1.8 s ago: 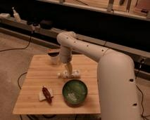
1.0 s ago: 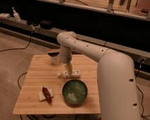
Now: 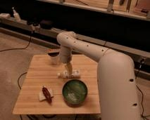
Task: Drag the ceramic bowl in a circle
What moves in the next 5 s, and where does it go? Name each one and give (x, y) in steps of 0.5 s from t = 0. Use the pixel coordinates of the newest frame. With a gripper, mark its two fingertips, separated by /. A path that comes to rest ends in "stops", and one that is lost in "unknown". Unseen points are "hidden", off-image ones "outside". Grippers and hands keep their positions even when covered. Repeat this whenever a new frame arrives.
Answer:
green ceramic bowl: (75, 92) (75, 92) (75, 92) (75, 92) (75, 92) (75, 92) (75, 92) (75, 92) (75, 92) (74, 92) (74, 86)
robot's right gripper: (70, 76)/(60, 67) (70, 76)/(60, 67) (77, 76)/(64, 68) (82, 77)/(66, 72) (82, 78)/(65, 75) (91, 82)/(76, 82) (93, 83)/(78, 84) (94, 87)/(81, 89) (92, 86)/(81, 88) (84, 86)/(81, 87) (84, 82)/(83, 83)

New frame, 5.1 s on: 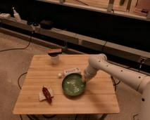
green ceramic bowl: (74, 85) (85, 83) (79, 94) (72, 93) (76, 85) (78, 87) (65, 103) (57, 106) (72, 88) (86, 82) (80, 92)
white plastic bottle: (70, 73) (70, 72) (70, 72) (70, 72) (70, 70) stops
dark red chili pepper: (47, 95) (47, 95) (47, 95) (47, 95) (47, 95) (47, 94) (47, 94) (47, 90) (46, 78) (44, 72) (46, 74)
white rectangular sponge: (46, 95) (46, 95) (46, 95) (46, 95) (46, 95) (46, 95) (46, 95) (46, 94) (46, 92) stops
robot's right gripper: (86, 82)/(85, 82) (96, 84)/(95, 84) (96, 94)/(95, 94) (81, 93)/(79, 93) (87, 82)/(86, 81) (99, 88)/(98, 88) (81, 109)/(80, 109) (67, 104)/(66, 104) (85, 86)/(84, 85) (99, 85)/(98, 85) (91, 95)/(90, 95)

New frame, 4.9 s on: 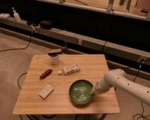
green ceramic bowl: (82, 92) (73, 89) (81, 87) (86, 90) (74, 108) (70, 95) (79, 80) (89, 80) (83, 91) (73, 91) (75, 82)
white plastic bottle: (70, 69) (70, 70) (70, 69) (70, 69) (70, 69) (70, 69) (69, 66) (68, 64) stops
robot's right gripper: (94, 94)/(93, 94) (85, 89)/(84, 89) (91, 82)/(90, 81) (100, 94)/(98, 94) (88, 112)/(86, 112) (76, 99)/(75, 99) (91, 80)/(90, 79) (103, 81)/(101, 80) (95, 98)/(94, 97) (83, 94)/(81, 93) (87, 83)/(85, 82)

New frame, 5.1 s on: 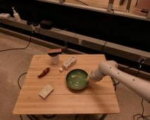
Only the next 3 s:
green ceramic bowl: (77, 80) (85, 88) (77, 96) (72, 87) (84, 82) (81, 95) (68, 94)
robot's right gripper: (89, 82)/(88, 82) (97, 92)/(96, 92) (89, 98)/(87, 98) (82, 86)/(81, 86) (96, 87)/(95, 86) (94, 98)/(92, 98) (80, 93)/(79, 93)

